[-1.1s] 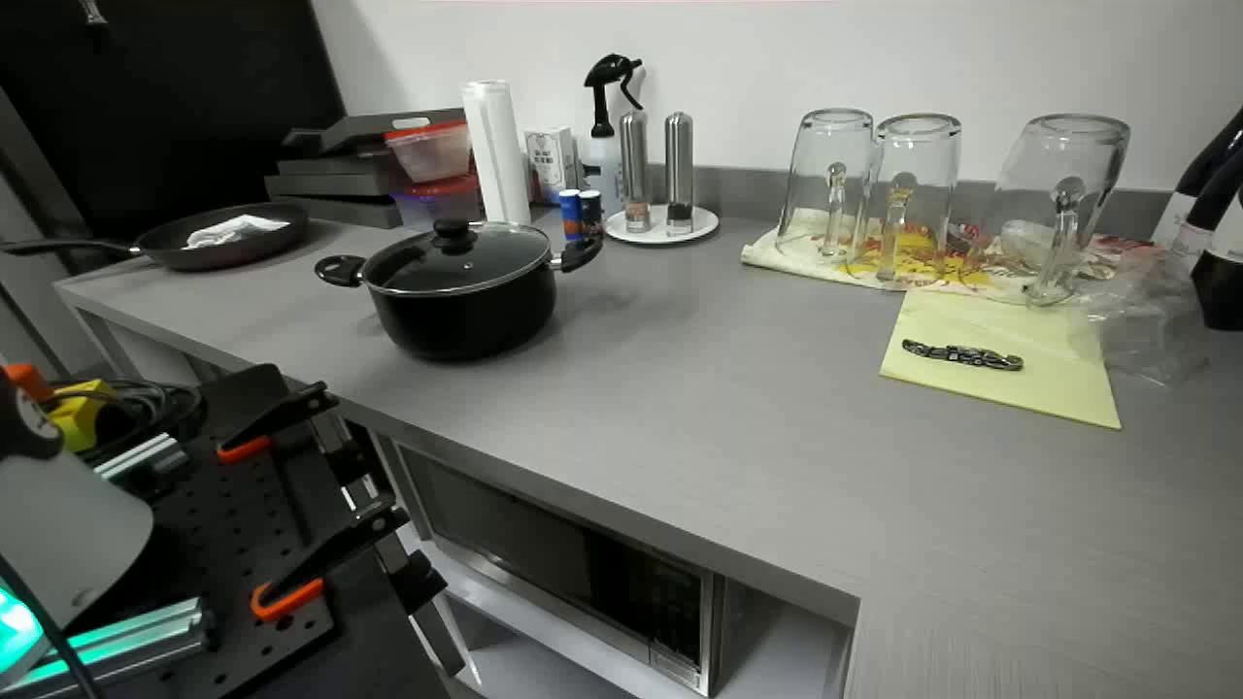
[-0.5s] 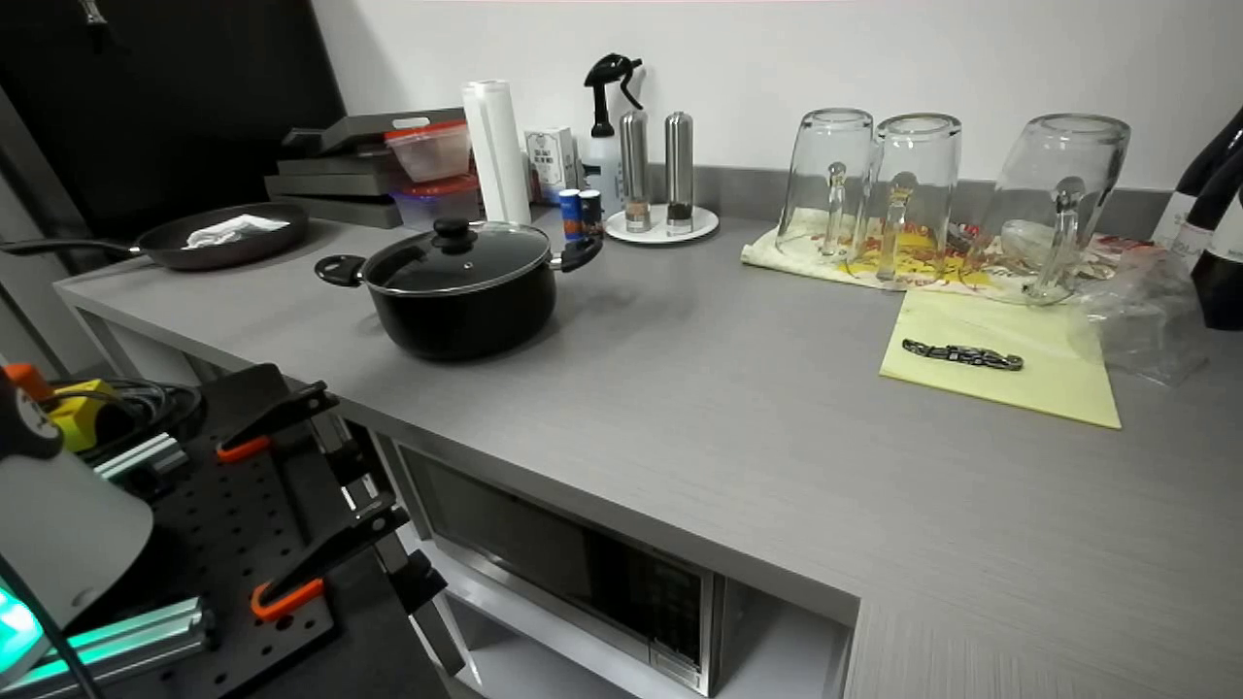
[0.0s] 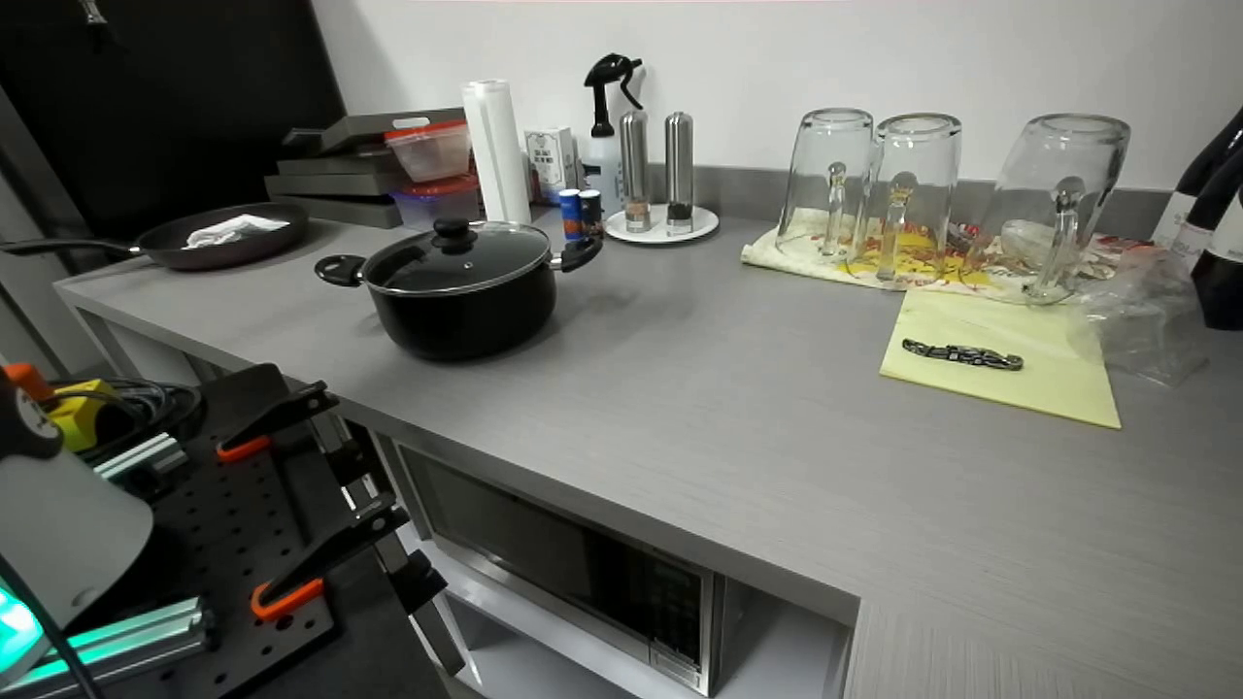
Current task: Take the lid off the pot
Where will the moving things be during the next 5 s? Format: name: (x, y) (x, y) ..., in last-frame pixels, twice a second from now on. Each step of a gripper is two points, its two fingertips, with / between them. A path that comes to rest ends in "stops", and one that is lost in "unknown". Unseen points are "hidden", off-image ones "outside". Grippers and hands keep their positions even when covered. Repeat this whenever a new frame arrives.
glass pot lid with black knob: (456, 256) (456, 256) (456, 256) (456, 256) (456, 256) (456, 256) (456, 256) (456, 254) (461, 234) (505, 179) (595, 180)
gripper: outside outside (485, 83)/(436, 85) (476, 159)/(427, 155) (462, 212)/(412, 205) (460, 229)/(408, 221) (471, 235)/(419, 227) (469, 236)/(440, 231) (473, 216)/(443, 212) (511, 147)/(481, 146) (608, 151)/(578, 147)

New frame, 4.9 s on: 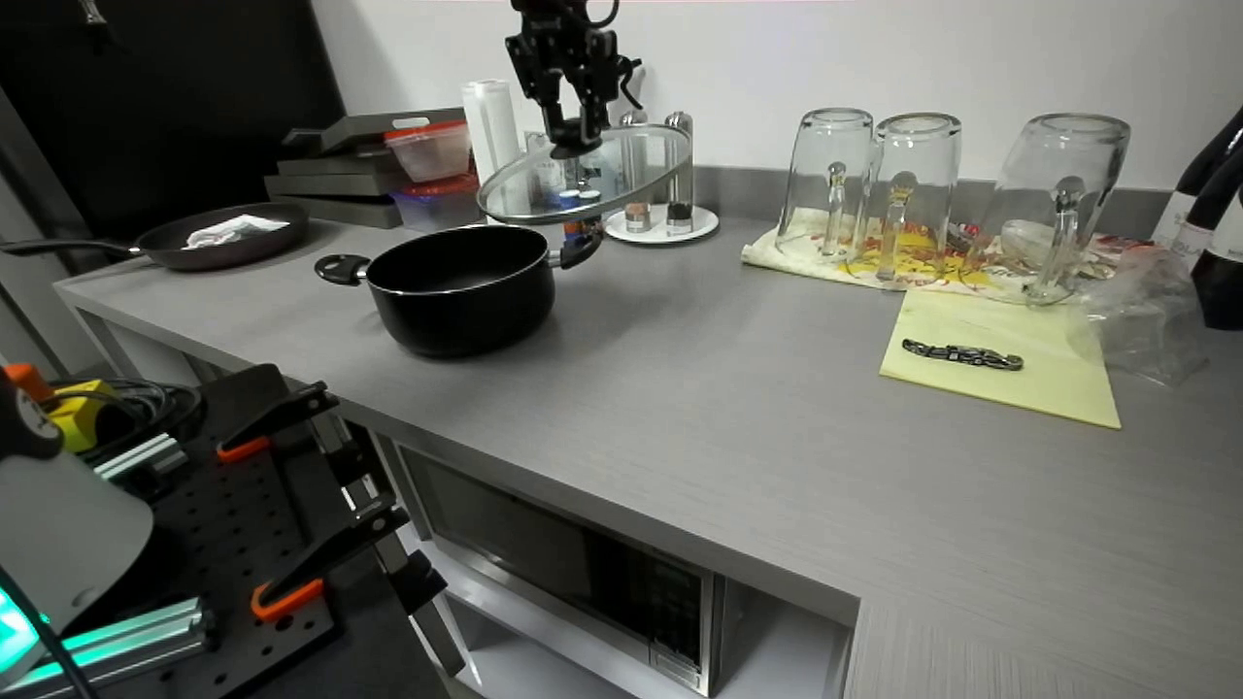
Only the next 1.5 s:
glass pot lid with black knob: (583, 173) (659, 231) (669, 313) (664, 359)
gripper: (595, 147)/(565, 143) (672, 204)/(644, 194) (675, 297)/(655, 280) (671, 350)/(655, 330)

